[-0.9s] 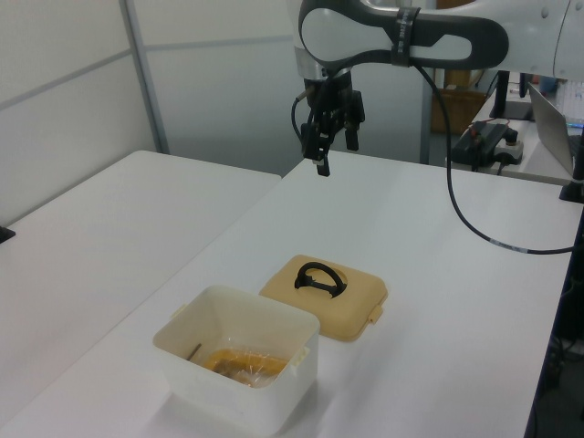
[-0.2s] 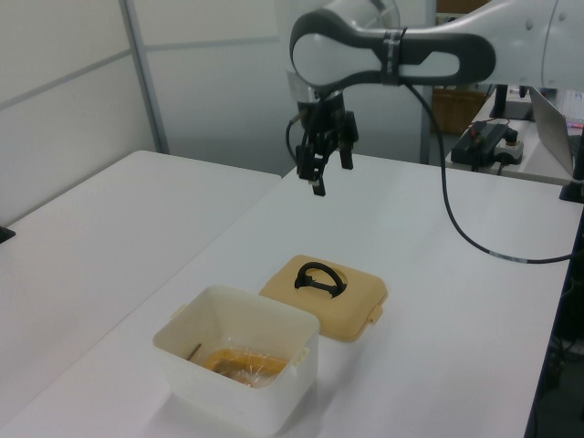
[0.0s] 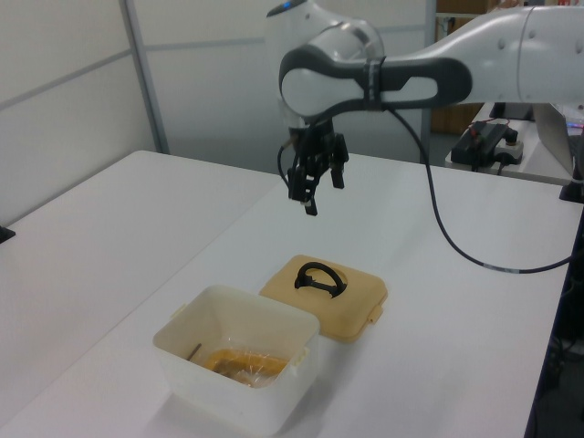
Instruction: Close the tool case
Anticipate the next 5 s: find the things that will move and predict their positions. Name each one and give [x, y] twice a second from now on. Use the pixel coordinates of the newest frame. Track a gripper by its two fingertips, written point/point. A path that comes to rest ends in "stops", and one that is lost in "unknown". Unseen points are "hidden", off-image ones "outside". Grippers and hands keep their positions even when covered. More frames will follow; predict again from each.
tan case lid with black handle: [324, 296] [324, 296] [324, 296] [324, 296] [324, 296] [326, 293] [324, 289] [327, 249] [316, 239] [285, 263] [253, 290]
gripper: [339, 188]/[314, 213] [327, 218]/[303, 243] [326, 245]/[305, 272] [327, 252]/[306, 278] [334, 256]/[317, 279] [333, 266]/[327, 274] [324, 271]/[322, 274] [331, 225]/[328, 227] [324, 210]/[321, 212] [289, 230]/[285, 233] [258, 261]/[254, 264]

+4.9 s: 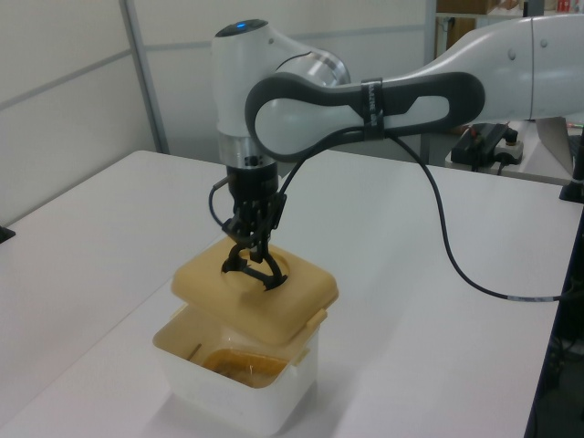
tan case lid with black handle: [255, 287] [243, 313] [244, 319] stops
gripper: [262, 257]/[258, 260] [248, 280]/[244, 283] [247, 288]/[243, 291] [255, 280]/[233, 302] [258, 273]/[224, 306] [269, 250]/[237, 282] [312, 205]/[283, 234] [341, 179]/[313, 205] [348, 173]/[321, 199] [350, 172]/[323, 197] unknown

